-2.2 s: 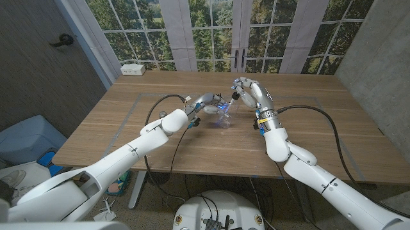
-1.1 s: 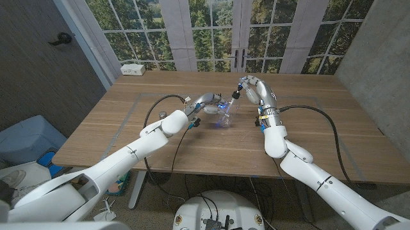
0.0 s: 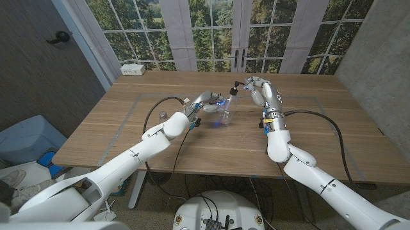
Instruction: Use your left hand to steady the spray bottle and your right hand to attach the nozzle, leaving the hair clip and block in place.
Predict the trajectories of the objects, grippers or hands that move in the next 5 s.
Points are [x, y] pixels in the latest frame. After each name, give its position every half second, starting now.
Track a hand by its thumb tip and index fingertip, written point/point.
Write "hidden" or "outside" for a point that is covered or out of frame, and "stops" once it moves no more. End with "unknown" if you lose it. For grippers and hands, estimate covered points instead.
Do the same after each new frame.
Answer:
right robot hand: [249, 86]/[245, 86] [251, 84]/[247, 86] [255, 80]/[251, 80] [253, 82]/[248, 83] [251, 84]/[246, 86] [248, 84]/[243, 88] [242, 84]/[239, 89] [238, 85]/[233, 88] [240, 82]/[235, 85] [247, 82]/[242, 85] [252, 83]/[246, 87]

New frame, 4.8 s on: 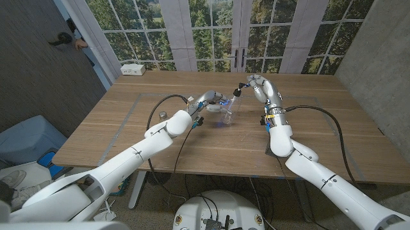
right robot hand: [251, 82]/[245, 86] [252, 84]/[246, 88] [248, 85]/[243, 90] [242, 85]/[238, 91] [239, 85]/[233, 88] [241, 83]/[235, 87] [246, 81]/[241, 85] [252, 80]/[245, 82] [255, 80]/[247, 84] [254, 82]/[246, 87] [251, 84]/[244, 88]

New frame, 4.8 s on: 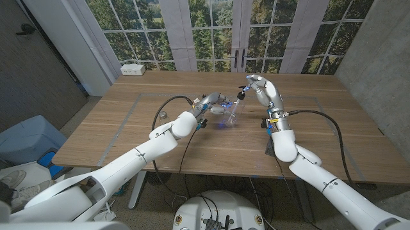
right robot hand: [252, 84]/[244, 89] [250, 83]/[243, 87] [248, 83]/[241, 85] [251, 83]/[244, 85] [255, 83]/[250, 87] [258, 83]/[252, 88] [256, 83]/[252, 87] [257, 81]/[253, 80] [251, 81]/[247, 80] [247, 80]/[243, 83] [247, 80]/[242, 84]

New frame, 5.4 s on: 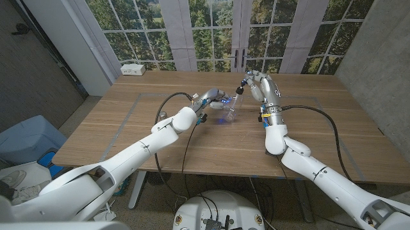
right robot hand: [248, 80]/[243, 83] [250, 81]/[246, 83] [252, 81]/[249, 83] [251, 82]/[248, 85] [245, 82]/[243, 88] [242, 82]/[239, 87] [242, 80]/[239, 82] [243, 78]/[241, 75] [245, 77]/[243, 72] [249, 77]/[246, 71] [253, 76]/[249, 70]

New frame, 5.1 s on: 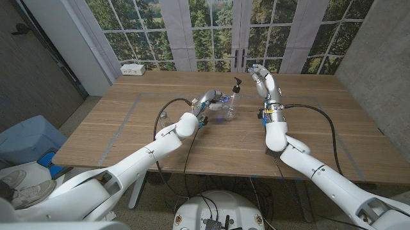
left robot hand: [231, 108]/[231, 97] [230, 109]/[227, 99] [230, 110]/[226, 99] [229, 110]/[226, 100] [229, 111]/[226, 102] [227, 112]/[223, 99] [228, 105]/[218, 88] [228, 96]/[216, 81] [220, 90]/[211, 78] [207, 86]/[202, 78] [193, 84]/[192, 79]
right robot hand: [254, 75]/[249, 70] [259, 73]/[252, 70] [258, 76]/[253, 70] [257, 77]/[253, 69] [257, 77]/[253, 68] [257, 77]/[253, 68] [257, 77]/[253, 68] [257, 79]/[255, 69] [256, 81]/[255, 71] [254, 84]/[256, 74] [253, 88]/[257, 79]

